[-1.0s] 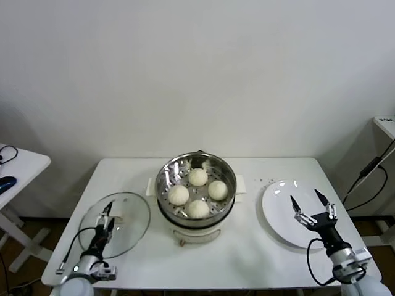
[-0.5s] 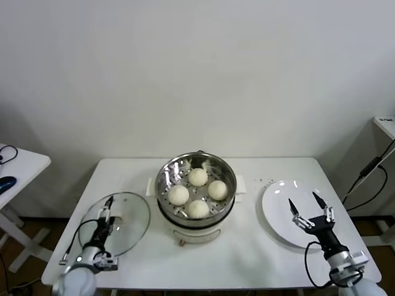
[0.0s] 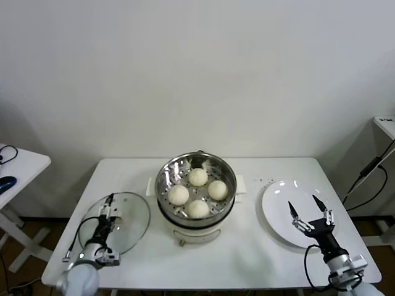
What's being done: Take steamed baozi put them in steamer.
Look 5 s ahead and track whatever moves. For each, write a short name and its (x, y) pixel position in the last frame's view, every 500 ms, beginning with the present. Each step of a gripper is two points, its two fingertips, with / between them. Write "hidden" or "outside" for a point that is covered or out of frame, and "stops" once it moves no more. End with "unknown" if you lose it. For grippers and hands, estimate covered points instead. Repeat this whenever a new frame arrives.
glass lid with white handle: (115, 225) (115, 224) (110, 224) (102, 221) (99, 213) (116, 199) (153, 187) (175, 184) (188, 183) (193, 184) (195, 185)
robot's left gripper: (110, 197)/(113, 212) (112, 203)/(114, 210) (111, 206)/(111, 207) (101, 201)/(102, 202) (93, 192)/(94, 193) (109, 176)/(110, 177) (147, 165)/(148, 167) (172, 160)/(172, 162) (185, 160)/(186, 162) (191, 162)/(191, 164) (194, 162)/(194, 164)
robot's right gripper: (316, 199)/(291, 204) (314, 199)/(289, 204) (313, 198)/(289, 203) (312, 192)/(288, 198) (309, 185)/(286, 192) (308, 187)/(285, 194) (310, 191)/(287, 197) (312, 193)/(289, 199) (316, 196)/(293, 202) stops

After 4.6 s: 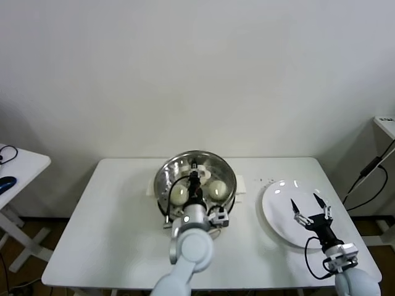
robot's left gripper: (192, 162)/(192, 164) (194, 162)/(194, 164) (196, 163)/(196, 165) (196, 164)/(196, 165) (197, 165)/(197, 166) (199, 159)/(199, 166) (199, 153)/(201, 171) (197, 154)/(200, 173) (195, 158)/(198, 177) (184, 158)/(189, 178) (142, 157)/(159, 175)

